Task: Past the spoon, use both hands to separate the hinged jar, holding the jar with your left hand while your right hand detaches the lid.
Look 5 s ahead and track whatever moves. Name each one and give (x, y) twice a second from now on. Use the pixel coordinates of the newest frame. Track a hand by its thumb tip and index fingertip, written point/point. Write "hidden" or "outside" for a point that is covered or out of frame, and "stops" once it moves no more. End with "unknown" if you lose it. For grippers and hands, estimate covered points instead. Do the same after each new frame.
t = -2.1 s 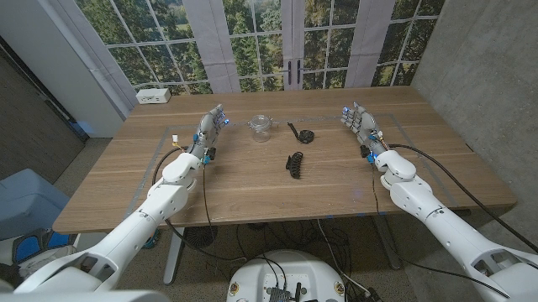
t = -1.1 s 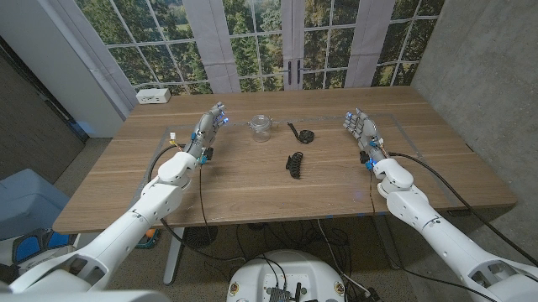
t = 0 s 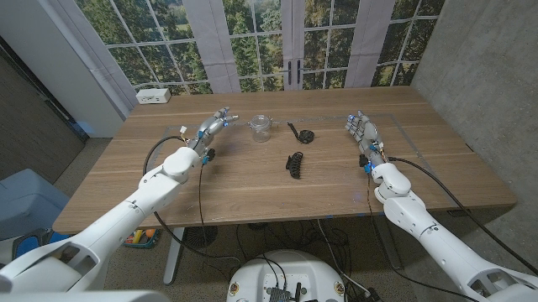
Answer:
clear glass jar with hinged lid: (261, 128) (261, 128) (261, 128) (261, 128) (261, 128) (261, 128) (261, 128) (265, 127) (271, 128) (273, 124) (276, 117)
left hand: (238, 117)/(228, 108) (243, 123)/(231, 113) (249, 128)/(236, 117) (252, 130)/(243, 119) (255, 131)/(248, 120) (256, 131)/(252, 121) (259, 130)/(255, 121) (263, 130)/(261, 120) (268, 128)/(266, 121) (272, 122)/(270, 117) (274, 114)/(273, 109)
right hand: (359, 111)/(350, 117) (360, 111)/(350, 117) (358, 112)/(349, 117) (359, 112)/(349, 118) (362, 114)/(352, 120) (365, 116)/(355, 122) (367, 118)/(357, 124) (369, 120)/(359, 126) (371, 122)/(361, 128) (370, 120)/(360, 126) (369, 117)/(360, 122)

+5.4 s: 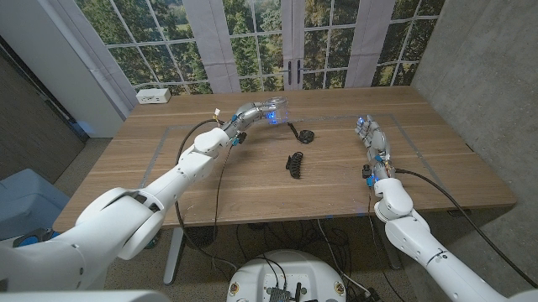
clear glass jar with hinged lid: (277, 111) (277, 107) (276, 103) (274, 101) (274, 101) (273, 101) (271, 99) (270, 97) stops
left hand: (275, 107)/(276, 102) (273, 102)/(276, 99) (272, 98)/(276, 97) (270, 94)/(276, 95) (269, 93)/(275, 95) (268, 93)/(275, 96) (265, 91)/(274, 95) (262, 90)/(272, 93) stops
right hand: (368, 115)/(360, 119) (362, 113)/(358, 115) (357, 112)/(356, 111) (349, 110)/(354, 107) (341, 108)/(349, 104) (332, 107)/(342, 101) (324, 108)/(337, 99) (315, 109)/(330, 98) (306, 110)/(320, 96) (298, 109)/(314, 95) (294, 109)/(307, 97)

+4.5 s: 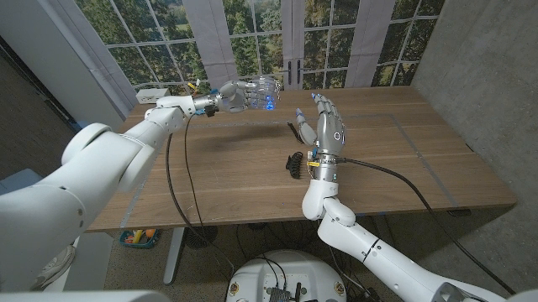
clear glass jar with hinged lid: (266, 93) (269, 94) (272, 96) (276, 97) (278, 99) (278, 100) (277, 102) (277, 105) (277, 106) stops
left hand: (257, 86)/(270, 91) (260, 87)/(272, 92) (263, 88)/(275, 93) (266, 89)/(278, 95) (268, 90)/(280, 97) (268, 92)/(280, 98) (269, 94)/(280, 100) (270, 98)/(280, 102) stops
right hand: (298, 109)/(314, 95) (294, 109)/(307, 97) (290, 108)/(301, 100) (287, 108)/(295, 102) (289, 107)/(292, 104) (292, 107)/(294, 105) (296, 107)/(297, 105) (306, 102)/(308, 101) (309, 97)/(311, 97) (314, 90)/(316, 89) (318, 83)/(321, 82)

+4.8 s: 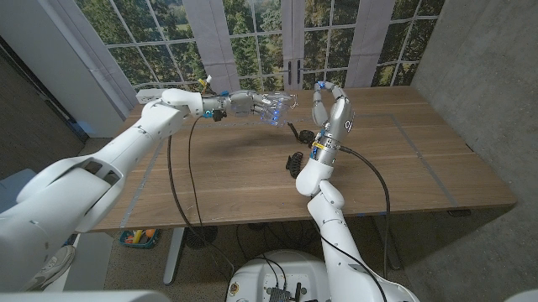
clear glass jar with hinged lid: (277, 109) (276, 109) (275, 108) (274, 108) (270, 109) (267, 112) (264, 116) (261, 122) (260, 126) stops
left hand: (271, 102)/(278, 103) (271, 102)/(277, 102) (271, 102)/(275, 101) (270, 104)/(273, 101) (268, 107)/(269, 101) (264, 111)/(265, 104) (260, 116)/(261, 108) (257, 121)/(258, 112) (256, 125)/(256, 117) stops
right hand: (317, 85)/(319, 84) (319, 81)/(323, 80) (322, 81)/(326, 81) (326, 86)/(329, 88) (328, 87)/(329, 93) (331, 88)/(328, 95) (332, 90)/(328, 98) stops

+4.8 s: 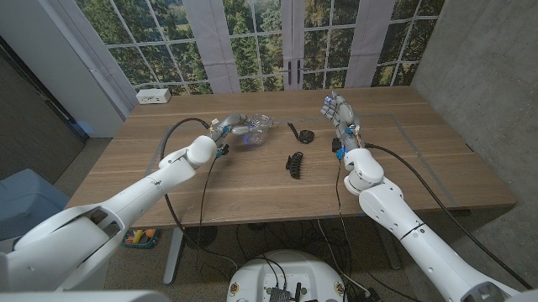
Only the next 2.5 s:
left hand: (256, 129)/(255, 119) (254, 128)/(251, 115) (252, 126)/(247, 111) (251, 118)/(241, 104) (249, 102)/(239, 97) (240, 92)/(235, 97)

